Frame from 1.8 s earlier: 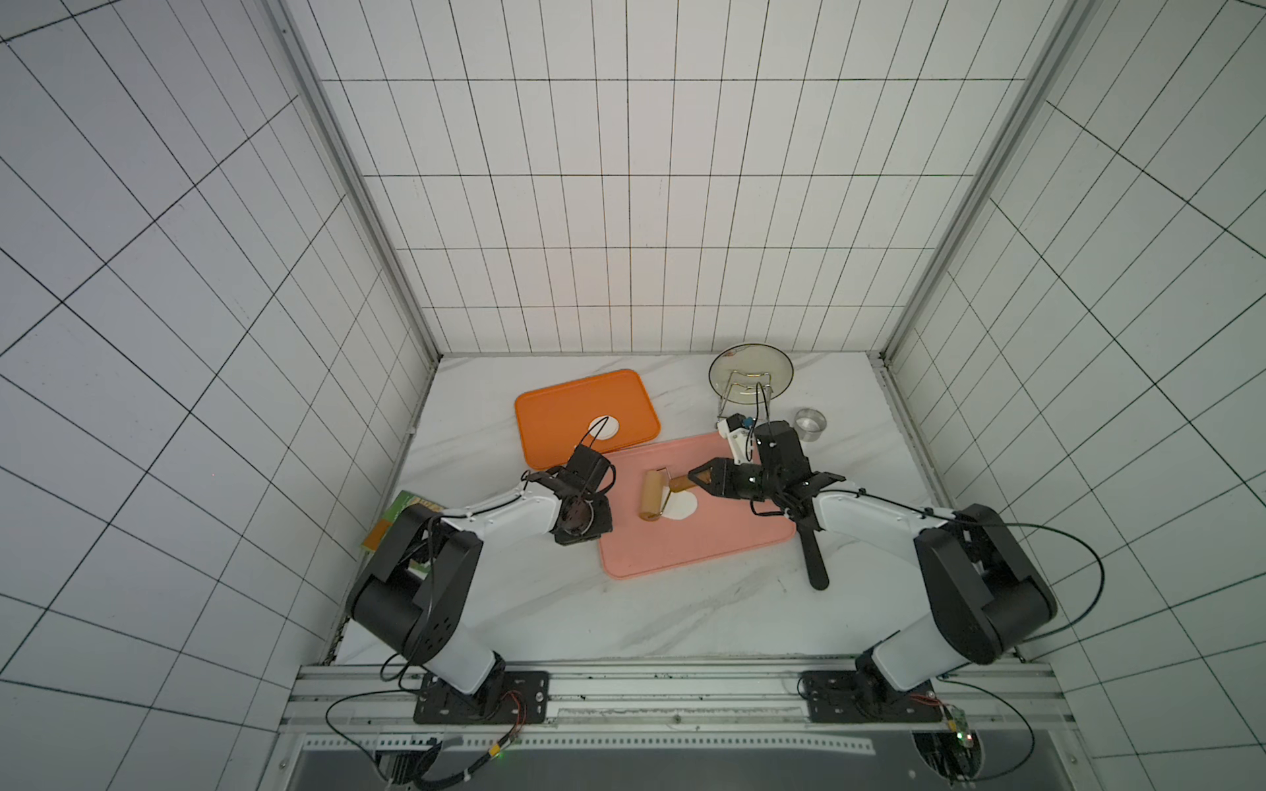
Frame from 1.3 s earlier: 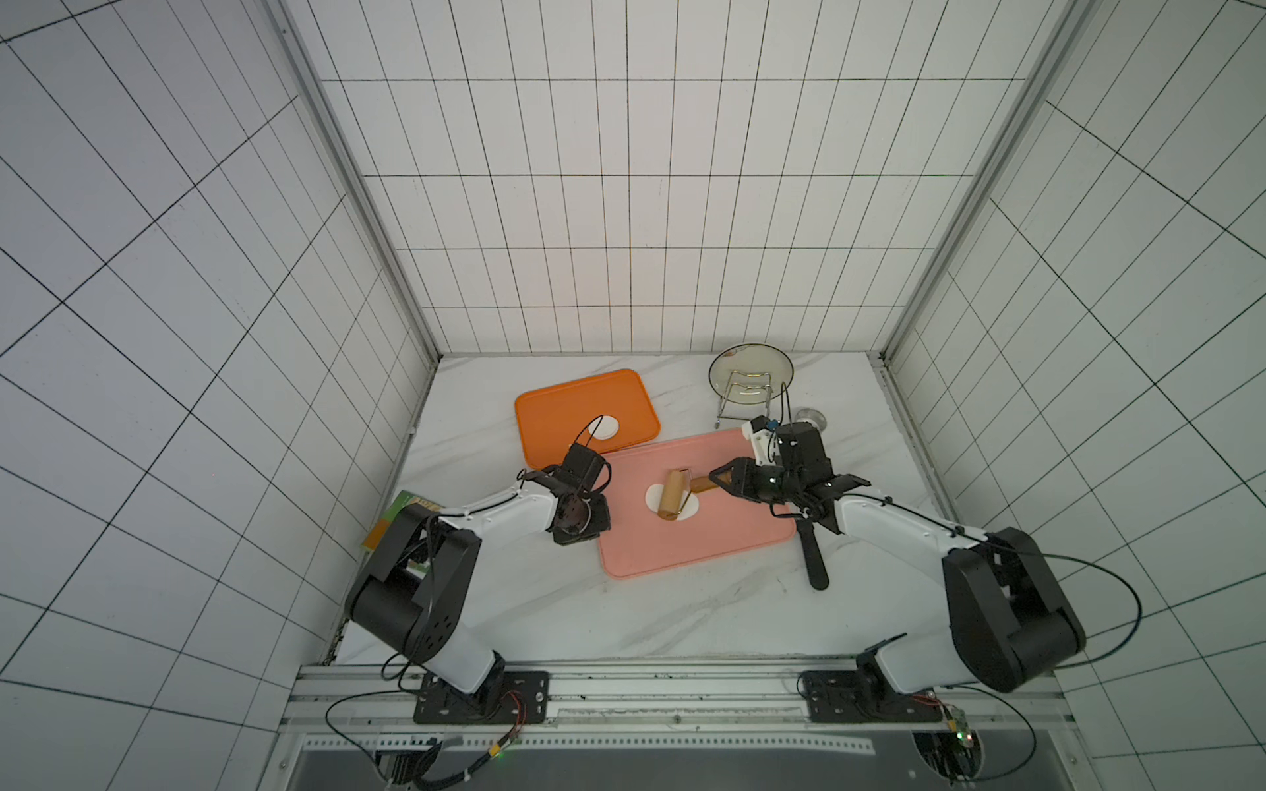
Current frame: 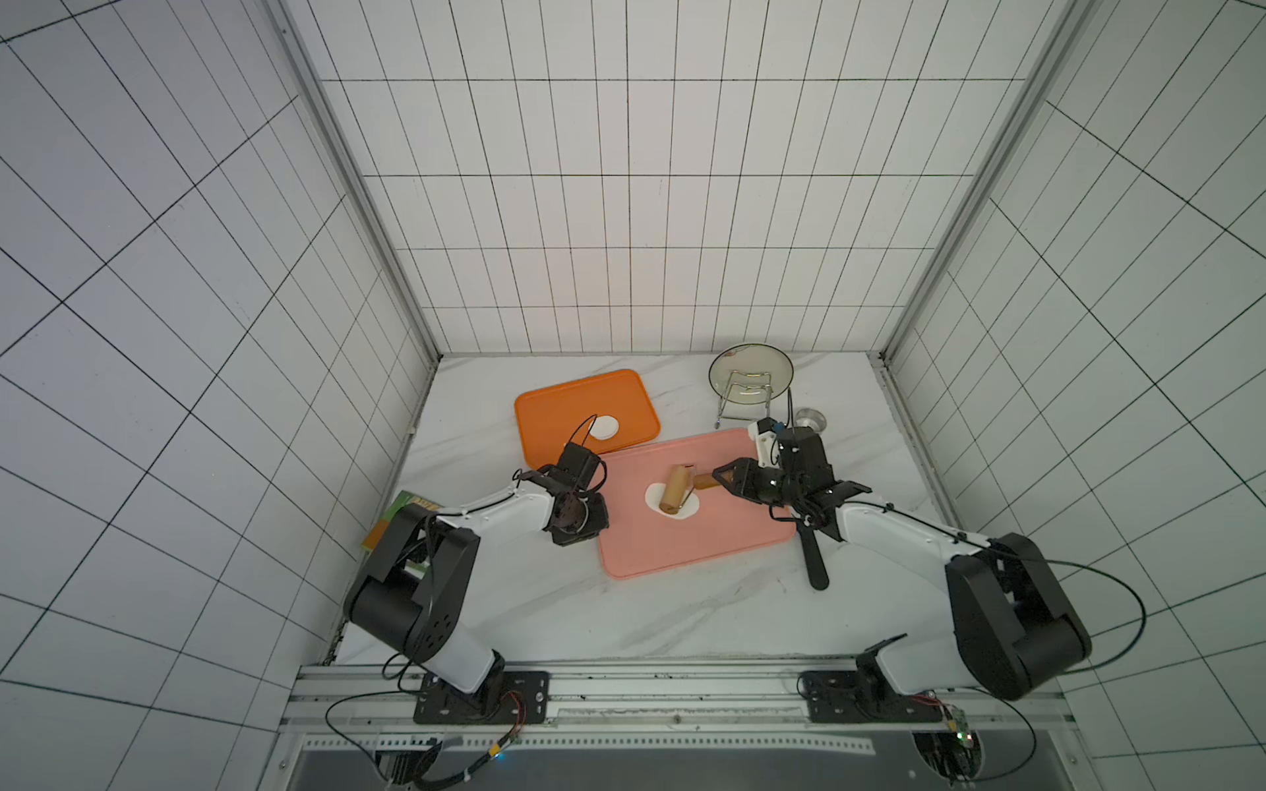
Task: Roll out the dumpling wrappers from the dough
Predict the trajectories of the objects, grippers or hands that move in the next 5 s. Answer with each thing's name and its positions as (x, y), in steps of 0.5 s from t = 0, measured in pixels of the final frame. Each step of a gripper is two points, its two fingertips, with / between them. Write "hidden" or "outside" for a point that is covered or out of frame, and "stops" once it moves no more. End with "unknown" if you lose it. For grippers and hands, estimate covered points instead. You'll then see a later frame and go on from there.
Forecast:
wooden dough roller: (686, 486) (697, 489) (699, 489) (690, 483) (698, 486) (707, 490) (703, 486) (694, 480) (701, 484) (716, 490) (710, 489)
robot's right gripper: (718, 476)/(727, 479) (720, 480)/(729, 483) (737, 484)/(747, 488) (723, 479)/(733, 483) (734, 485)/(744, 489) (735, 484)/(744, 488) (739, 485)/(748, 489) (719, 476)/(728, 480) (739, 483)/(748, 487) (746, 487)/(756, 491) (735, 483)/(745, 486)

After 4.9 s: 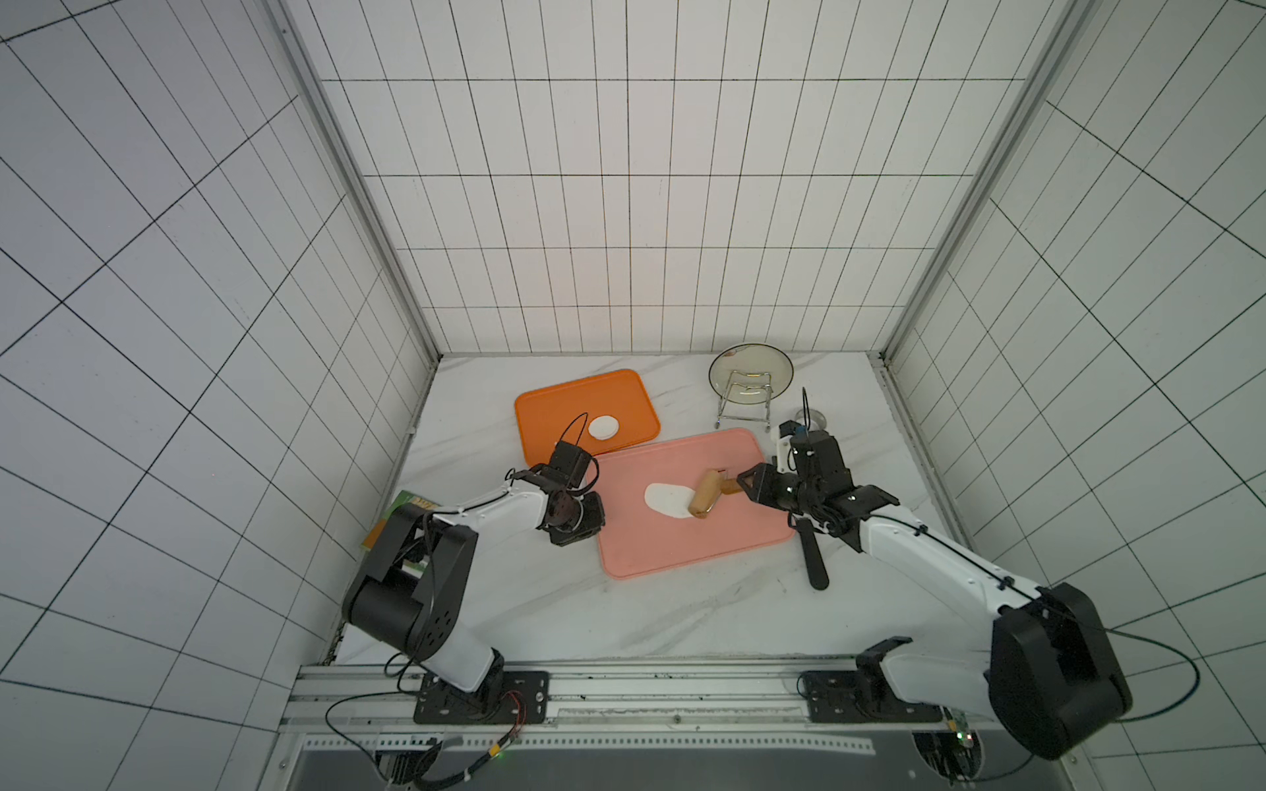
wooden dough roller: (714, 490) (694, 484) (714, 492) (699, 494) (692, 497) (692, 508) (677, 506) (692, 508) (690, 506) (670, 499) (662, 495)
robot's right gripper: (739, 484)/(750, 487) (722, 478)/(732, 481) (741, 486)/(750, 490) (724, 496)/(733, 498) (717, 495)/(726, 497) (719, 496)/(728, 499) (706, 498)/(715, 500) (723, 500)/(731, 503) (719, 500)/(728, 503) (703, 493)/(711, 495) (686, 486)/(694, 488)

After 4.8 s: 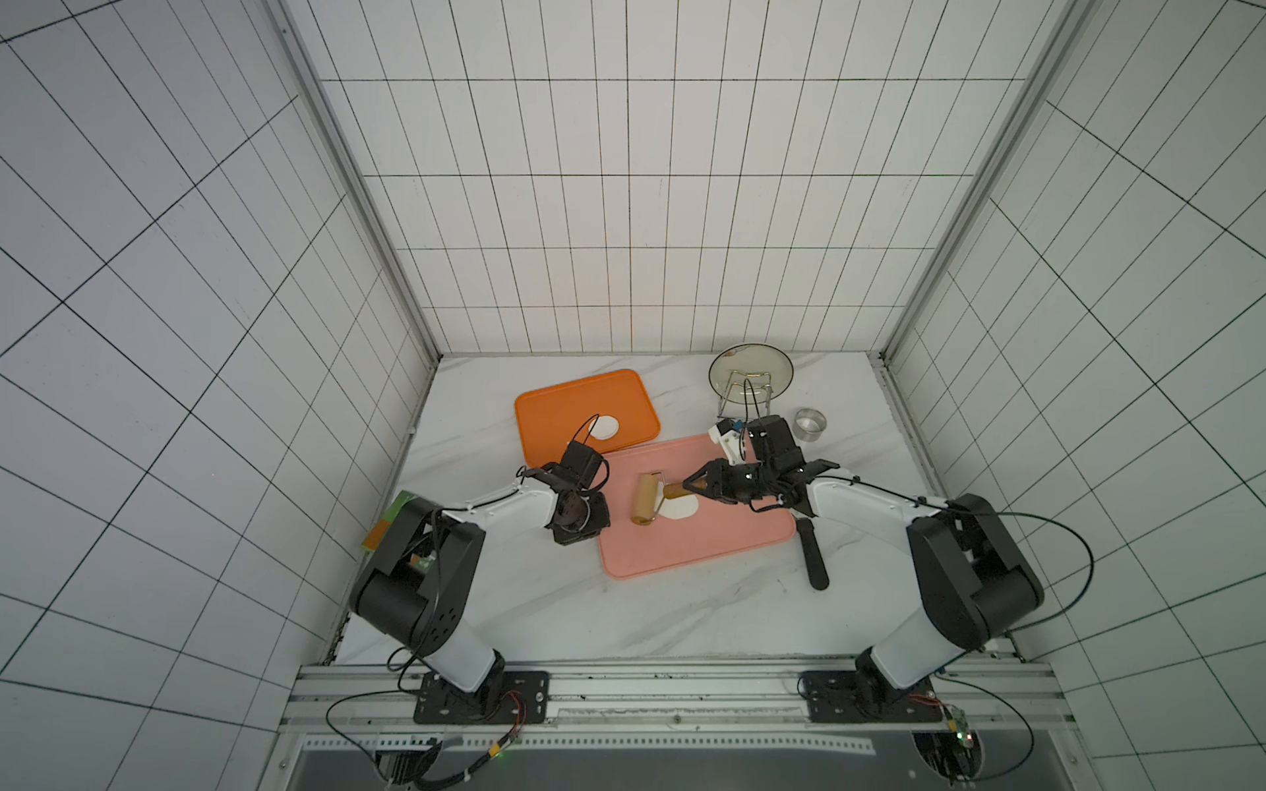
wooden dough roller: (657, 494) (671, 496) (702, 504) (718, 502) (721, 498) (695, 488) (682, 479) (667, 472) (662, 481) (657, 490) (645, 486)
robot's right gripper: (688, 487)/(696, 490) (703, 488)/(711, 491) (736, 498)/(744, 502) (751, 499)/(760, 503) (749, 491)/(758, 497) (725, 482)/(733, 488) (709, 472)/(718, 478) (697, 465)/(706, 470) (705, 474)/(714, 477) (685, 479)/(694, 482) (674, 474)/(682, 477)

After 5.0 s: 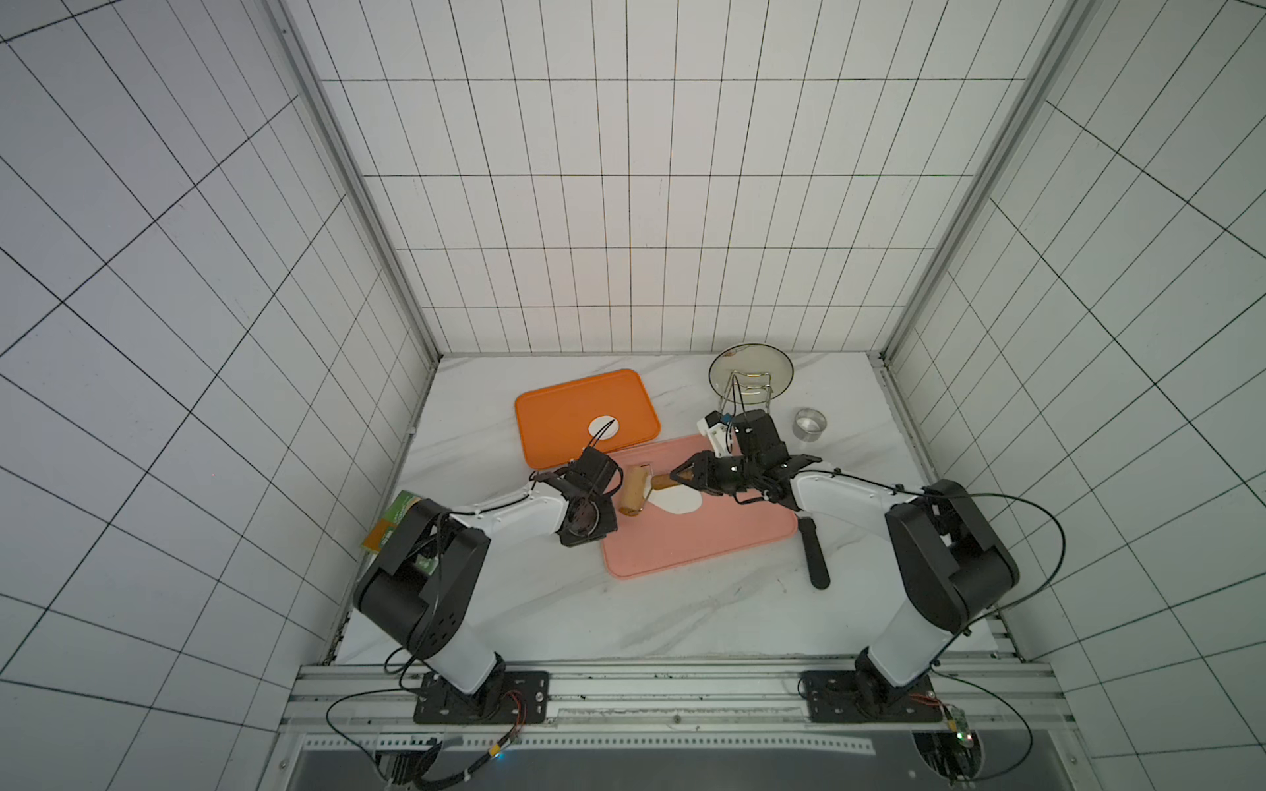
wooden dough roller: (645, 486) (698, 457) (708, 486) (706, 483) (700, 489) (693, 490) (683, 486) (671, 486) (659, 486) (655, 486) (690, 490)
robot's right gripper: (674, 474)/(682, 477) (725, 450)/(733, 453) (734, 476)/(743, 479) (732, 471)/(741, 473) (722, 462)/(731, 463) (718, 470)/(726, 470) (709, 467)/(717, 468) (702, 469)/(709, 471) (693, 471)/(700, 473) (687, 472)/(694, 474) (722, 476)/(730, 479)

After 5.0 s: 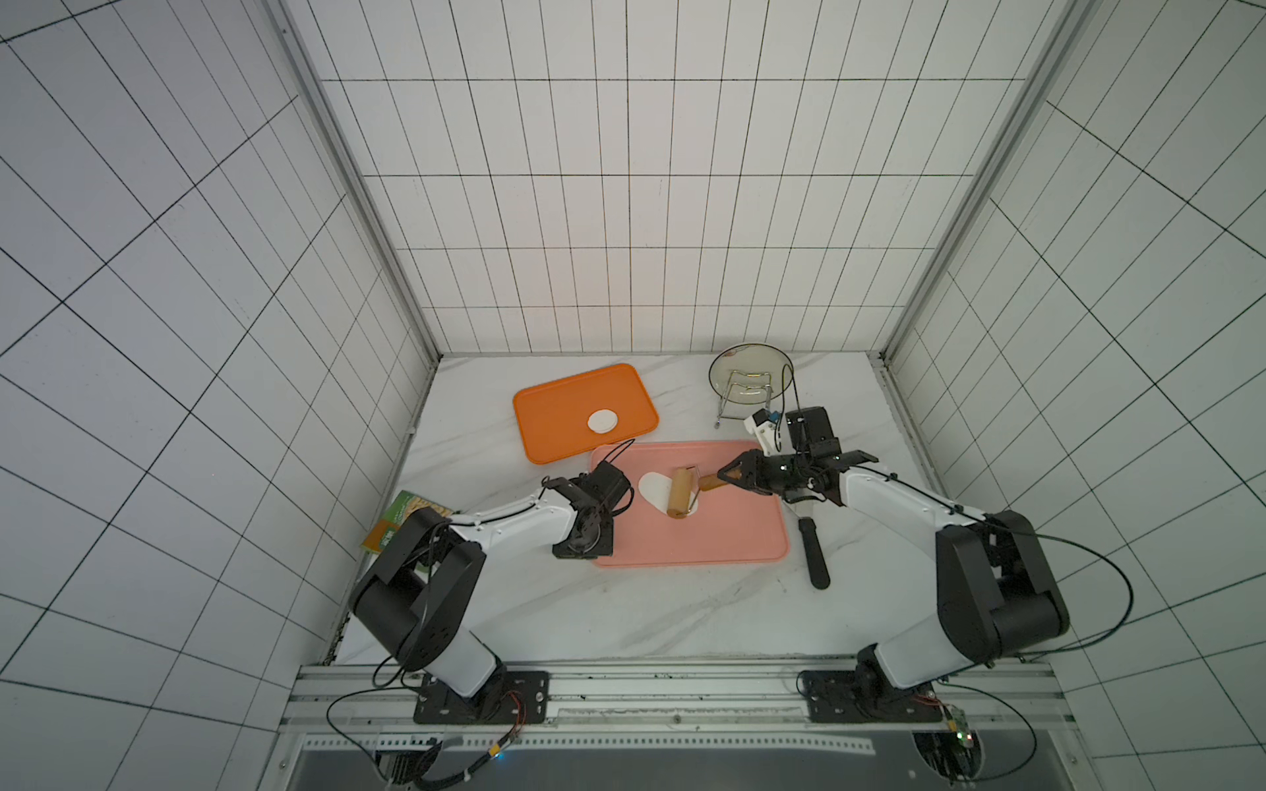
wooden dough roller: (690, 490) (677, 486) (696, 490) (688, 487) (688, 486) (682, 483) (674, 480) stops
robot's right gripper: (722, 476)/(730, 479) (710, 476)/(718, 478) (733, 481)/(742, 484) (713, 476)/(721, 479) (727, 481)/(735, 485) (724, 479)/(732, 482) (696, 474)/(703, 477) (680, 470)/(687, 473) (715, 479)/(722, 482) (690, 470)/(697, 473) (727, 478)/(734, 483)

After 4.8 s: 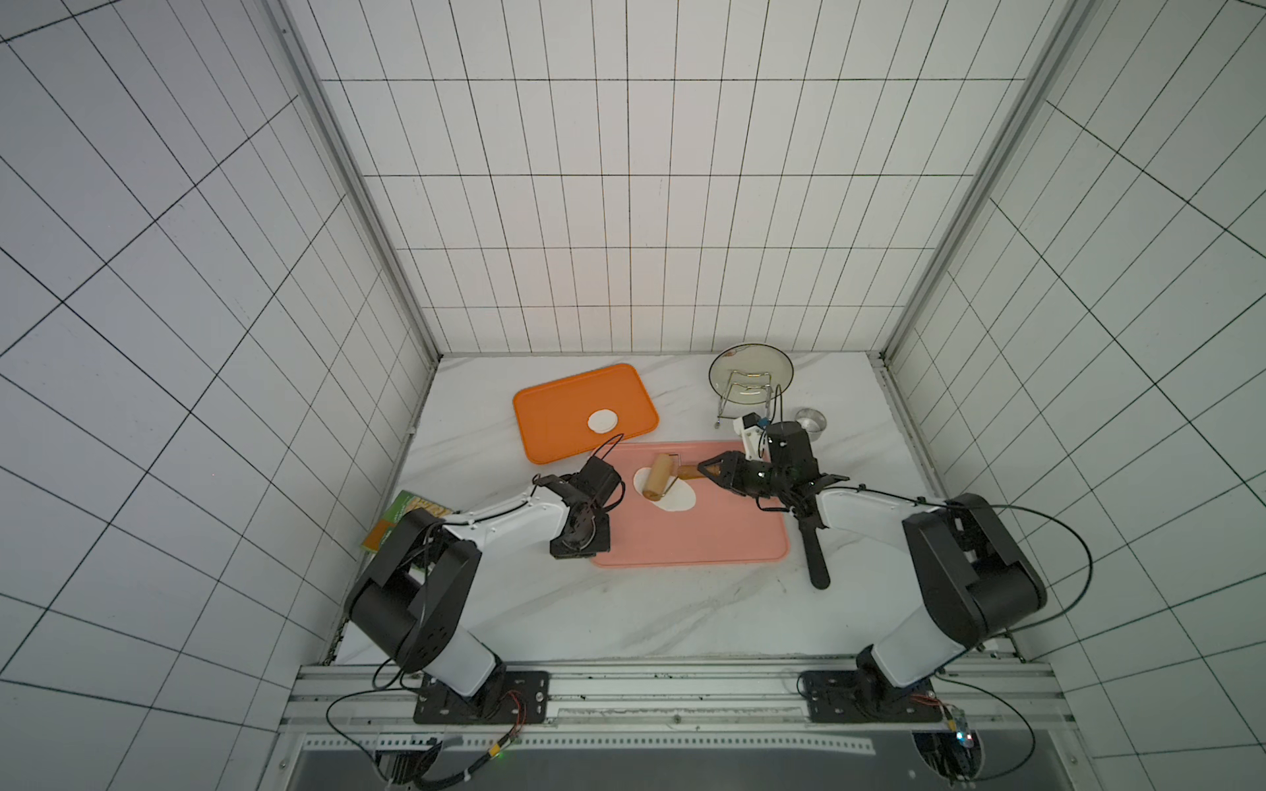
wooden dough roller: (669, 475) (667, 472) (682, 476) (709, 488) (707, 496) (685, 500) (673, 496) (675, 495) (676, 495) (691, 497) (691, 494)
robot's right gripper: (704, 472)/(711, 476) (720, 477)/(728, 481) (711, 472)/(719, 476) (739, 482)/(748, 487) (726, 489)/(735, 491) (715, 488)/(723, 491) (704, 486)/(711, 489) (684, 479)/(691, 482) (702, 484)/(710, 487) (732, 490)/(740, 494) (724, 488)/(733, 492)

